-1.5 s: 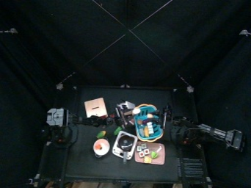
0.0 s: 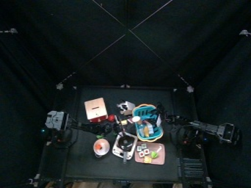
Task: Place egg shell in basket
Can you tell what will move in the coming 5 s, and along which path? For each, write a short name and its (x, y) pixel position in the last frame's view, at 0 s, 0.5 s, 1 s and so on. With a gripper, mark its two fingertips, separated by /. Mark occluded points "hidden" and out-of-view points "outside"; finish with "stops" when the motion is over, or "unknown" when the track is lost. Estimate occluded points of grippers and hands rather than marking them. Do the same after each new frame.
white egg shell: (136, 119) (136, 119) (133, 120) (113, 124) (90, 128) (83, 132) (88, 136) (92, 139) (95, 141) stops
robot's left gripper: (132, 117)/(134, 125) (132, 118)/(134, 125) (132, 118)/(134, 125) (132, 118)/(134, 125) (131, 117)/(134, 124) (131, 117)/(133, 124) (120, 116)/(123, 123) (113, 128)/(113, 135) (105, 129)/(105, 136) (108, 109)/(109, 115) (113, 105)/(114, 111)

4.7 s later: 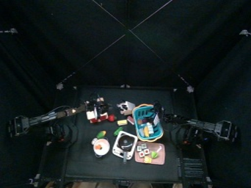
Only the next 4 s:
robot's left gripper: (110, 104)/(112, 110) (112, 109)/(113, 115) (102, 116)/(105, 122) (91, 131)/(96, 136) (89, 138)/(94, 142) (90, 139)/(96, 143) (92, 140)/(98, 144) (93, 138)/(99, 143) (93, 137)/(99, 142)
robot's right gripper: (144, 118)/(147, 111) (144, 118)/(147, 111) (144, 118)/(147, 111) (143, 118)/(147, 112) (143, 120)/(146, 113) (142, 120)/(145, 114) (141, 120)/(144, 114) stops

